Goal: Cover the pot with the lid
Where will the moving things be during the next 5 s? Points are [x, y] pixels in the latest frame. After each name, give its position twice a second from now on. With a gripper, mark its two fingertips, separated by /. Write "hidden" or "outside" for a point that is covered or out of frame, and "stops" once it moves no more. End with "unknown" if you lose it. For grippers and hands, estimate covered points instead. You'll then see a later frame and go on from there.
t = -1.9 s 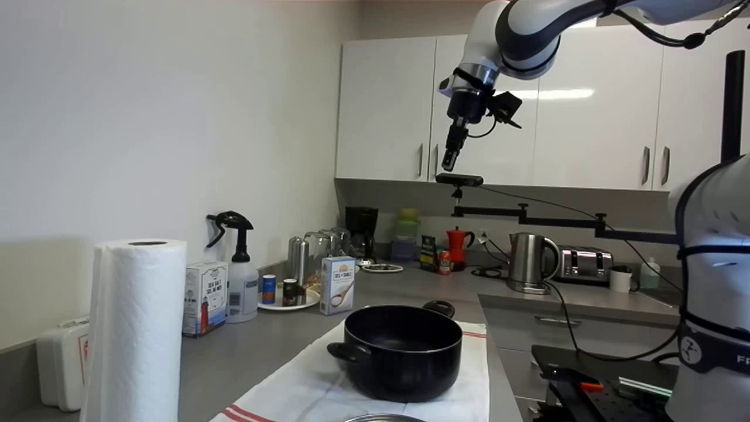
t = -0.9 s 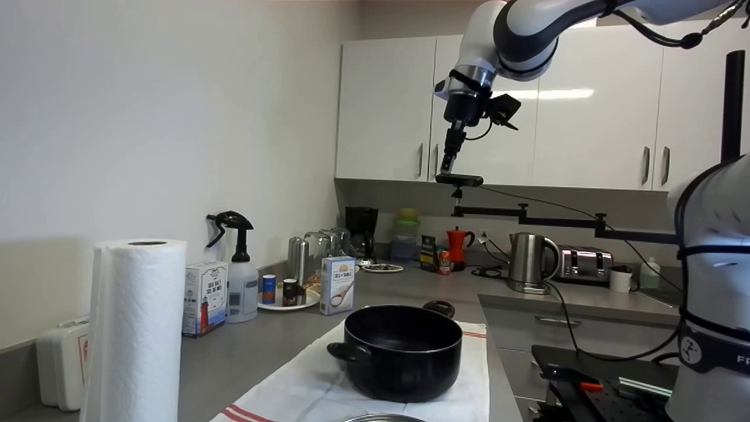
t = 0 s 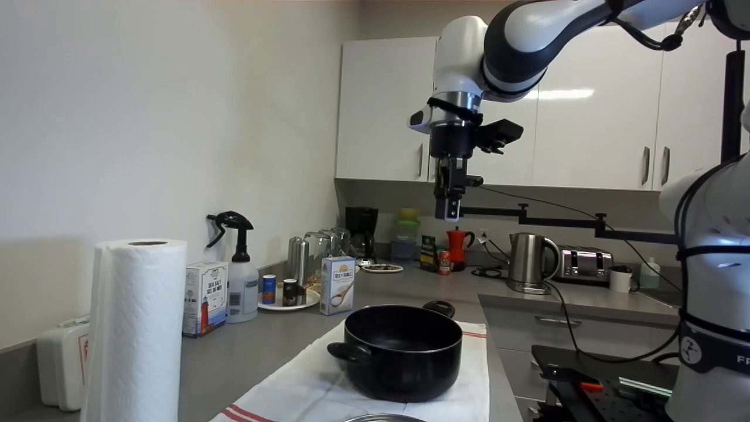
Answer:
gripper: [439, 218]/[449, 222] [441, 255]/[461, 265] [436, 303]/[468, 323] [426, 347]/[464, 375] [408, 379]/[449, 413] [390, 406]/outside outside outside outside outside [390, 413]/outside

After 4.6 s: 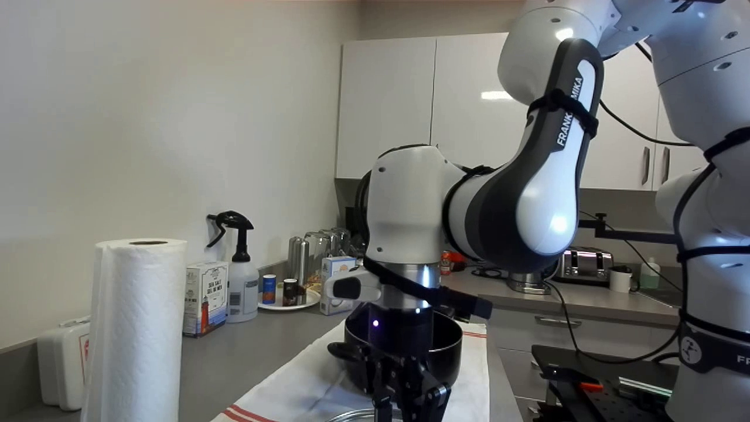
glass pot lid: [388, 421] [395, 421] [420, 403] [411, 354] [404, 311] [405, 301] [407, 307] [408, 314] [408, 320] [407, 324] [403, 325]
gripper: outside [394, 406]/outside [406, 357]/[436, 373] [402, 303]/[422, 314] [403, 278]/[413, 286] [406, 273]/[410, 278] [409, 281]/[411, 287] [411, 288]/[412, 294] [411, 295]/[412, 301] [409, 299]/[409, 305] [406, 300]/[406, 307]

